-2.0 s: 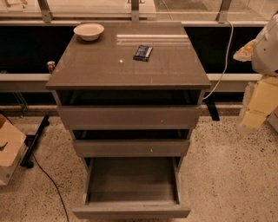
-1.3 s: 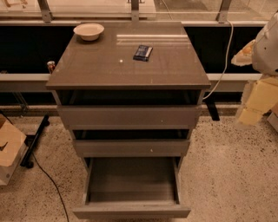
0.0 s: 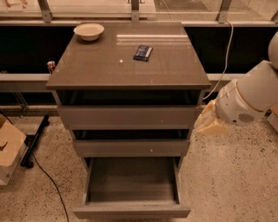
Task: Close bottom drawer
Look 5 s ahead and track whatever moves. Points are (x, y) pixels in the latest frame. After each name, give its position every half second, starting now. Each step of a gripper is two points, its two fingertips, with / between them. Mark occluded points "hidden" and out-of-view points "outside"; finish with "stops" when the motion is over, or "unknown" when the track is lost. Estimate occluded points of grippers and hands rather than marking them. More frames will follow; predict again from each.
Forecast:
robot gripper with yellow fingers: (195, 127)/(197, 132) (191, 130)/(193, 135) (179, 140)/(181, 145) (174, 145)/(175, 150) (168, 150)/(169, 154) (163, 156)/(165, 159) (161, 163)/(162, 167) (159, 170)/(160, 174) (157, 174)/(158, 178) (155, 177)/(156, 181) (154, 182)/(155, 186)

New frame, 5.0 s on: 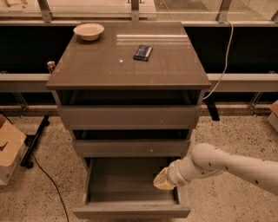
grey drawer: (132, 188) (132, 188) (132, 188) (132, 188) (132, 188) (132, 188) (132, 188) (132, 188) (132, 187) (132, 185) (132, 180)
robot gripper with yellow fingers: (154, 182)/(155, 186) (153, 187)/(154, 191) (154, 192)/(155, 196) (154, 197)/(156, 201) (155, 201)/(157, 205) (154, 202)/(156, 206) (152, 206)/(153, 210) (152, 212)/(154, 215) (152, 214)/(153, 218) (152, 215)/(153, 218) (151, 213)/(152, 216)

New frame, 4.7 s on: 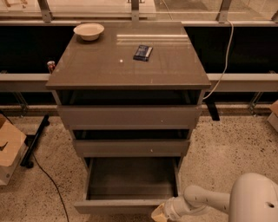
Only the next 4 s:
grey drawer: (132, 184) (132, 178) (132, 176) (132, 173) (132, 171) (132, 169) (132, 166) stops
robot gripper with yellow fingers: (152, 215)/(153, 218) (151, 212)/(152, 215) (149, 207)/(149, 211) (146, 201)/(146, 204) (144, 194)/(144, 197) (143, 188)/(143, 191) (142, 184)/(142, 187) (141, 182)/(141, 187) (141, 178)/(138, 188)

